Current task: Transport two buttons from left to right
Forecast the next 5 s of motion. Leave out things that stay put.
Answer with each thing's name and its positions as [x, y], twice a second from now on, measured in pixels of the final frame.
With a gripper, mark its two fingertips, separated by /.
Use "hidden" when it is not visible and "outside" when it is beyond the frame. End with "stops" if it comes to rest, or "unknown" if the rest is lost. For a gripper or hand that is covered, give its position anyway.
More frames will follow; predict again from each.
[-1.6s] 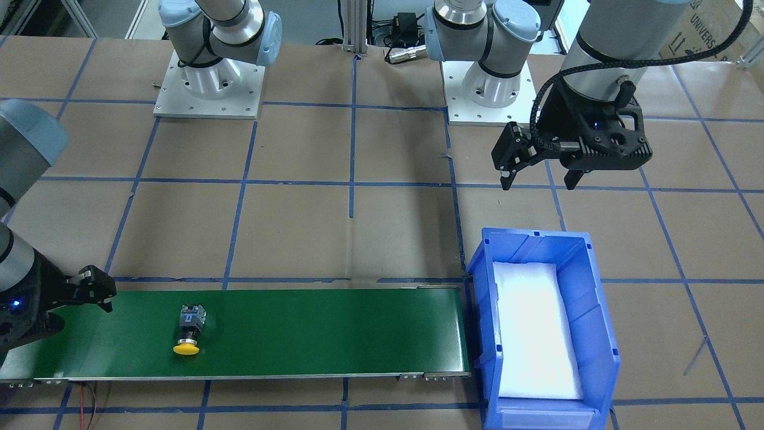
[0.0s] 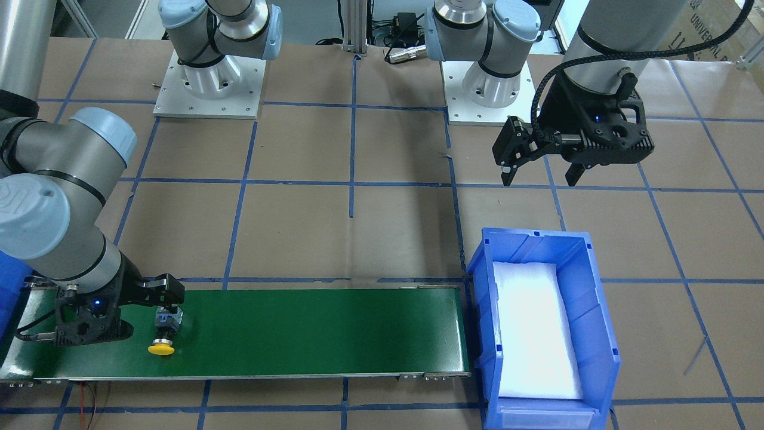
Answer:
yellow push button: [165, 331] [156, 332] [133, 333] [115, 334] hidden hidden hidden hidden hidden hidden hidden
robot's right gripper: [175, 307]/[122, 314] [180, 310]/[134, 316] [163, 314]/[139, 317] [67, 311]/[46, 312] outside outside outside outside outside [34, 184]/outside [145, 168]/[79, 176]

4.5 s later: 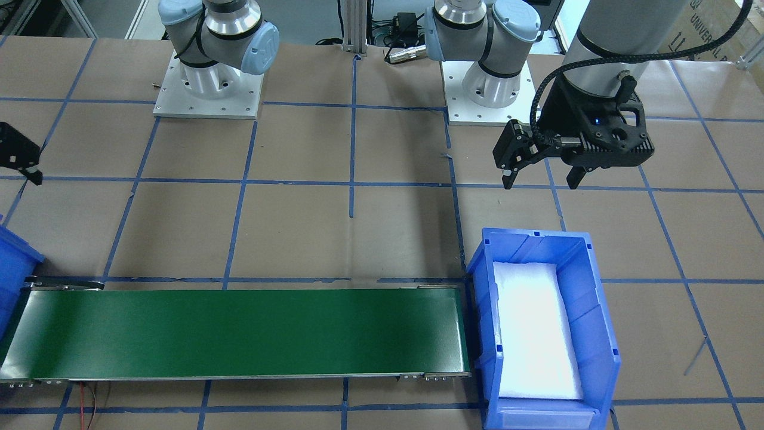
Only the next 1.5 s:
robot's left gripper: [566, 187]/[507, 187] [565, 181]/[506, 181] [563, 171]/[504, 172] [557, 167]/[499, 166]
robot's right gripper: [38, 183]/outside [151, 168]/[85, 175] [203, 166]/[140, 170] [205, 167]/[142, 171]

